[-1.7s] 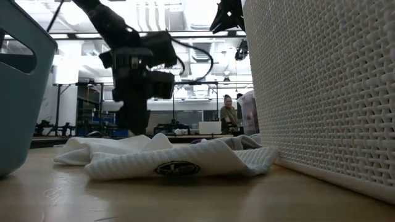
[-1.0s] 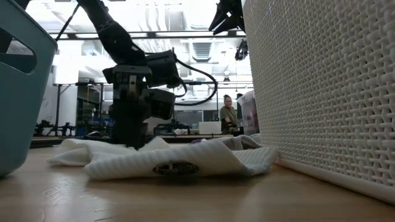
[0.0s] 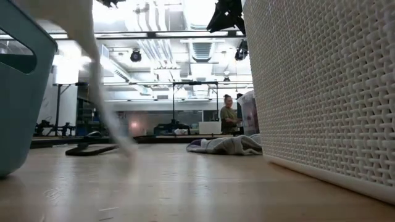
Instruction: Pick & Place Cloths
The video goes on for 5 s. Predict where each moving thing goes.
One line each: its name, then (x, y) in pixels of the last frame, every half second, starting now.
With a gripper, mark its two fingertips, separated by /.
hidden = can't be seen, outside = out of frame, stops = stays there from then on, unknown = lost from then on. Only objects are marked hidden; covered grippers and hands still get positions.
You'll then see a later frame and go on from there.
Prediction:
white sock with black logo: (80, 55) hidden (46, 26) (57, 42) hidden hidden hidden hidden hidden hidden hidden
grey and purple sock: (228, 145) (228, 145) (228, 145) (228, 145) (228, 145) (228, 145) (228, 145) (228, 145) (228, 145) (227, 145) (217, 137)
robot's left gripper: outside outside outside outside outside outside (173, 47)/(174, 31) (206, 94)/(209, 82) (212, 135)/(214, 127) (206, 153)/(207, 150) (199, 138)/(199, 138)
robot's right gripper: (207, 30)/(209, 32) (199, 35)/(202, 39) (199, 37)/(201, 40) (200, 38)/(201, 39) (199, 37)/(202, 40) (198, 36)/(201, 39) (198, 31)/(199, 32) (203, 21)/(204, 23) (204, 23)/(206, 26) stops

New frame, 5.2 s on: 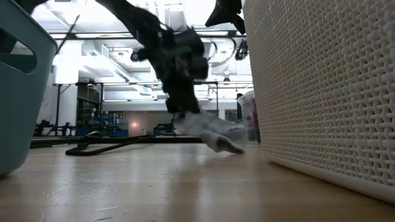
grey and purple sock: (212, 131) (123, 58) hidden hidden hidden hidden hidden hidden hidden hidden hidden
robot's left gripper: (196, 113)/(196, 112) (121, 37)/(121, 37) outside outside (69, 13)/(69, 4) (168, 36)/(168, 36) (150, 22)/(150, 21) (137, 26)/(136, 24) stops
robot's right gripper: (205, 26)/(205, 26) (204, 28)/(204, 28) (202, 26)/(202, 26) (202, 26)/(202, 26) (203, 30)/(203, 30) (188, 33)/(188, 33) (210, 17)/(210, 17) (237, 24)/(237, 24) (272, 24)/(272, 24) (296, 44)/(296, 44) (301, 61)/(301, 61)

